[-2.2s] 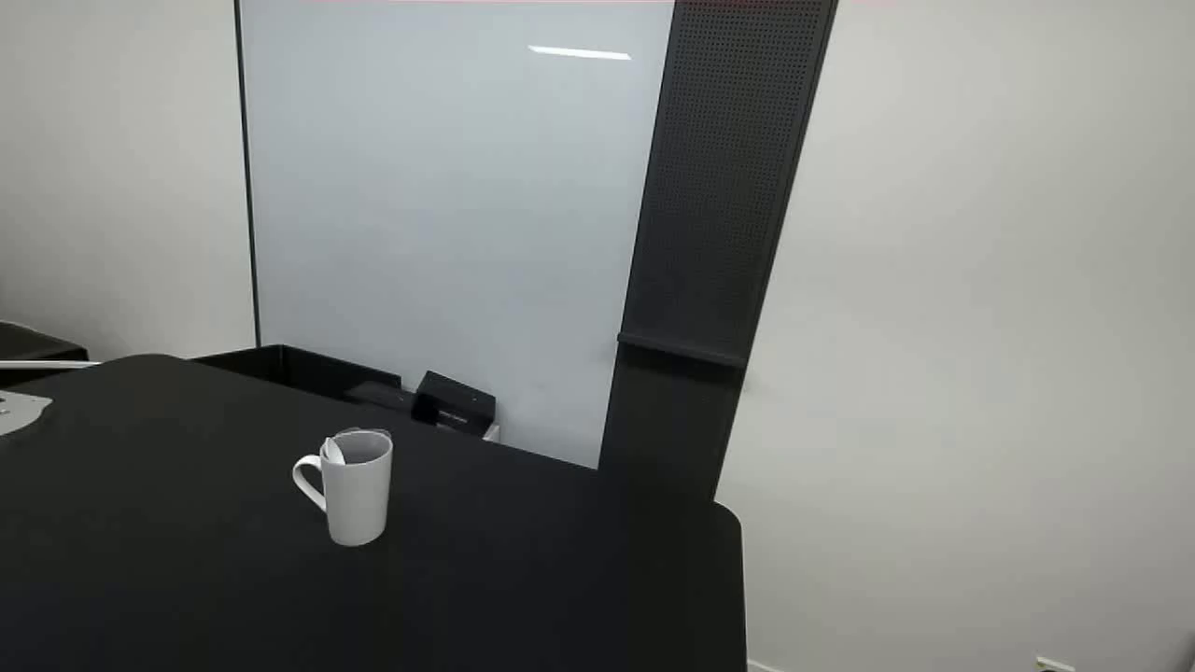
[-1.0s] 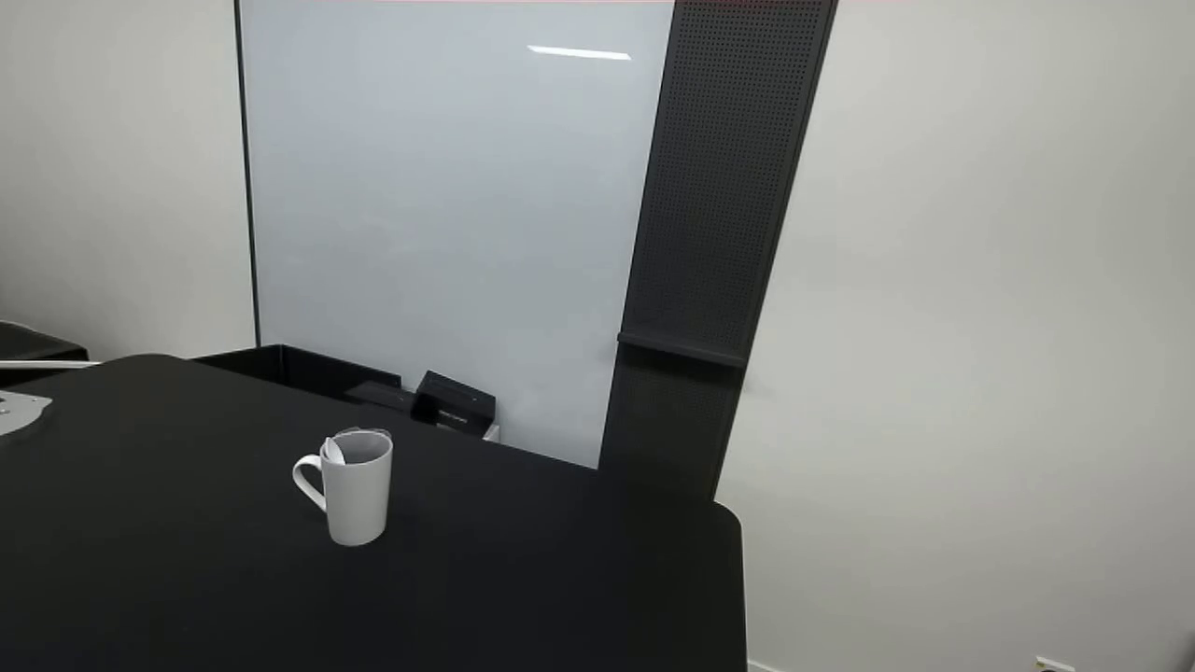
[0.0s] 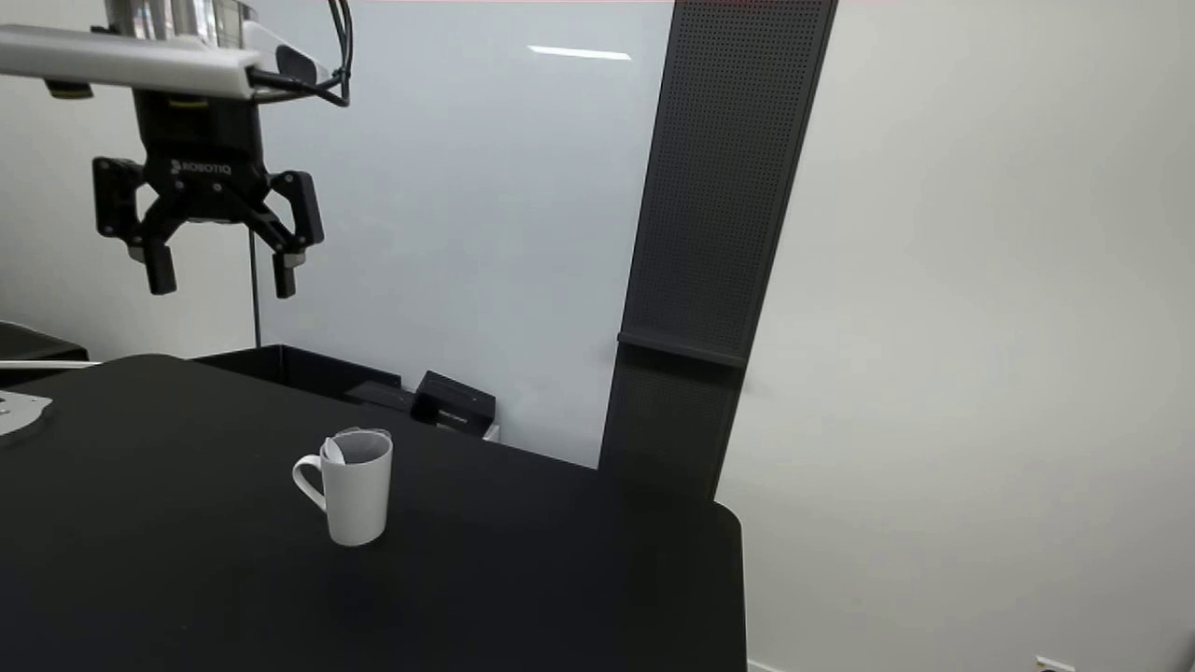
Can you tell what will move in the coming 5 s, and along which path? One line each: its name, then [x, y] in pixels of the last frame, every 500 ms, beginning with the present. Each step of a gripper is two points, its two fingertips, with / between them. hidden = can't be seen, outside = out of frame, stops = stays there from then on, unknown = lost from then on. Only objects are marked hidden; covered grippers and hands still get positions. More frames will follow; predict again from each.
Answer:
gripper: [284, 295]/[172, 292] [335, 333]/[237, 339] [367, 355]/[281, 366] [364, 372]/[280, 383] [352, 381]/[267, 391] [353, 382]/[267, 392] [356, 395]/[274, 404] [361, 400]/[282, 406] [360, 411]/[284, 417] [362, 415]/[288, 421] [362, 424]/[288, 430]

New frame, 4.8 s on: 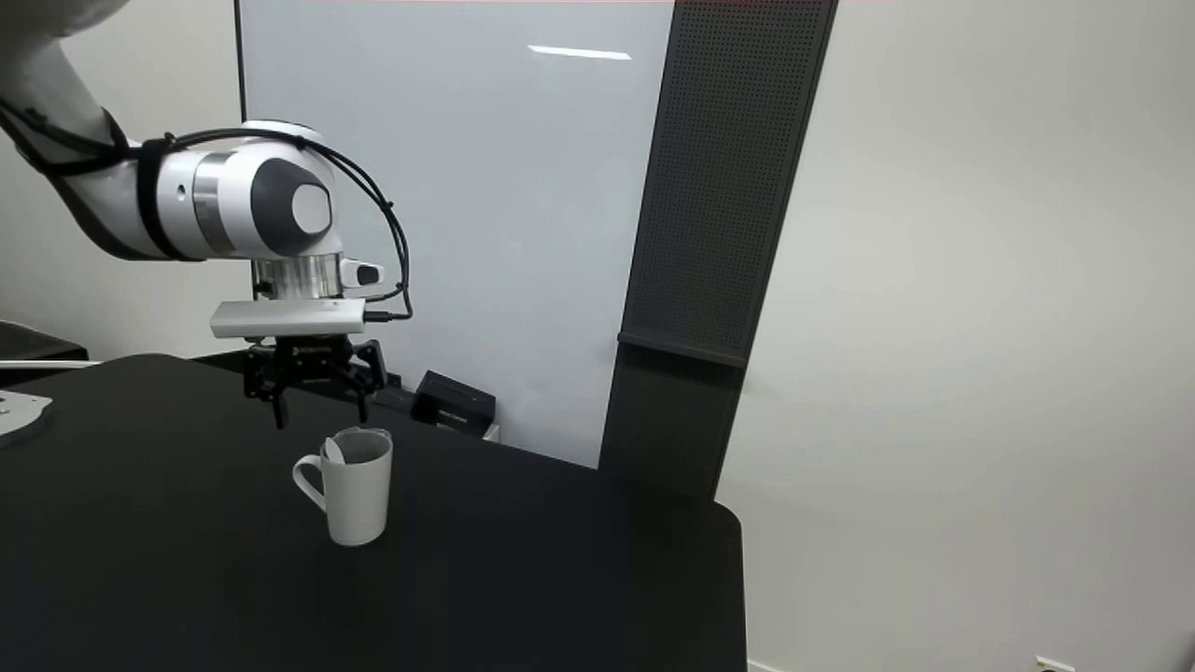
white plastic spoon: [347, 478] [347, 478] [347, 478] [347, 478] [349, 465] [353, 441] [348, 414] [335, 389] [288, 382] [242, 425] [218, 485]
gripper: [362, 420]/[288, 426] [361, 427]/[287, 433] [352, 435]/[301, 439] [333, 441]/[322, 442] [330, 434]/[328, 435] [333, 404]/[331, 404] [323, 378]/[321, 378] [315, 347]/[312, 347] [277, 331]/[275, 331] [234, 370]/[233, 369] [231, 432]/[230, 431]

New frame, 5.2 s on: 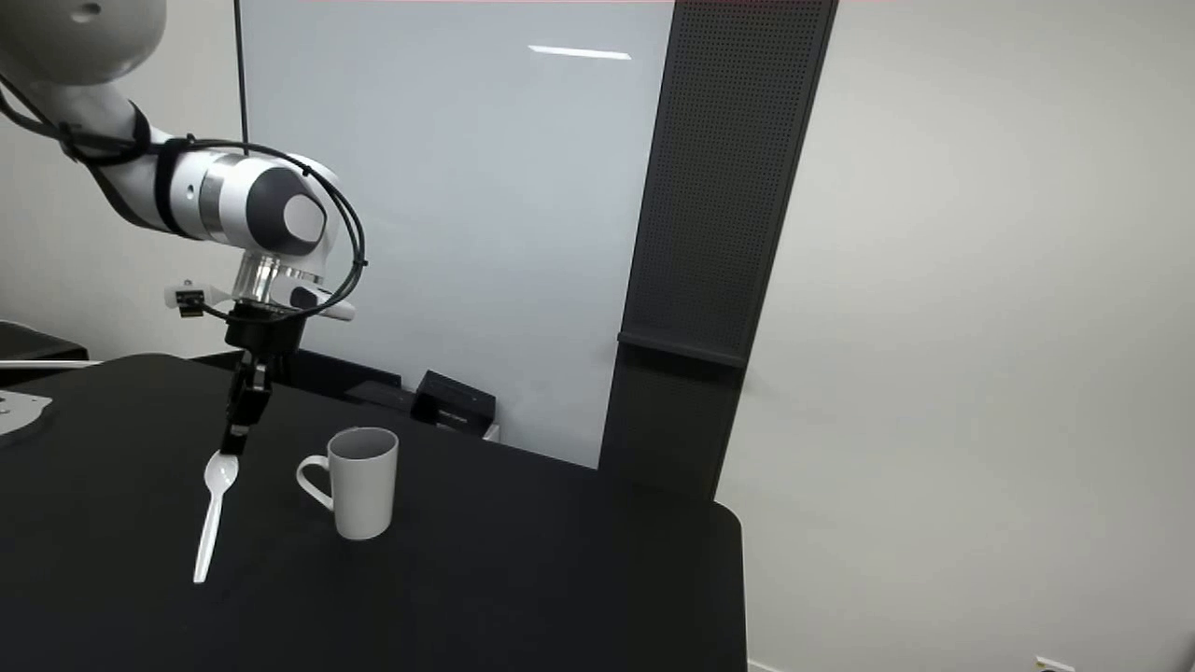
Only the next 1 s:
white plastic spoon: [213, 510] [217, 558] [226, 586]
gripper: [232, 455]/[232, 454] [241, 503]/[242, 502] [240, 511]/[242, 507]

